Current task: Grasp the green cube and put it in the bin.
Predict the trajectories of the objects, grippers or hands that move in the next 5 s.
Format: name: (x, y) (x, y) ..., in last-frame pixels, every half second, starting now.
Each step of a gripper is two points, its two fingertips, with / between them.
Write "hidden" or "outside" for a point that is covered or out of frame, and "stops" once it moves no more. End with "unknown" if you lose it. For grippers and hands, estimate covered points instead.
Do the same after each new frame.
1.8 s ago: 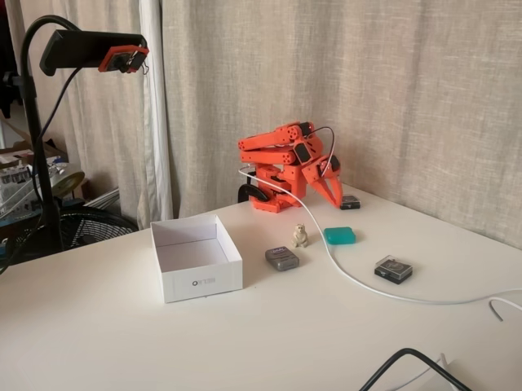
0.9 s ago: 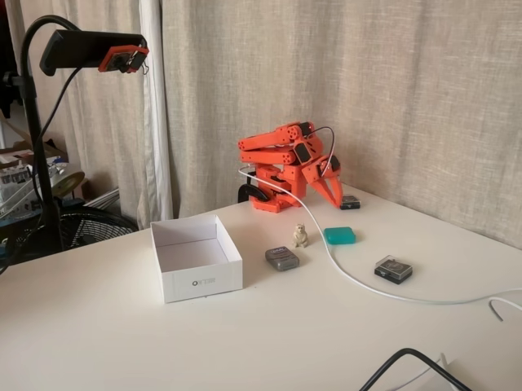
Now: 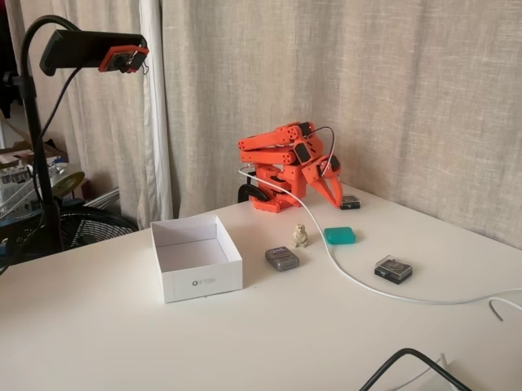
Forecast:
gripper: (338, 207)/(338, 207) (338, 207)/(338, 207) (344, 197)/(358, 190) (340, 187)/(375, 195) (317, 220)/(340, 240) (328, 223)/(360, 241) (326, 230)/(357, 250) (326, 236)/(350, 251) (326, 237)/(342, 247) stops

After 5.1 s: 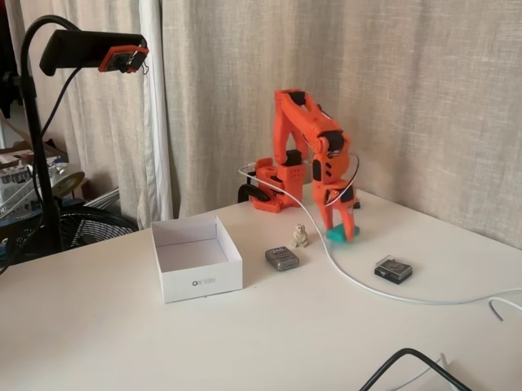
teal green block: (343, 233) (312, 196) (258, 231) (204, 265) (193, 272) stops
gripper: (335, 237)/(347, 241) (304, 209)/(311, 201) (194, 234)/(193, 231) (196, 233)/(193, 226) (348, 170)/(371, 138) (347, 179)/(369, 155) (329, 206)/(354, 194) (330, 208)/(330, 208) stops

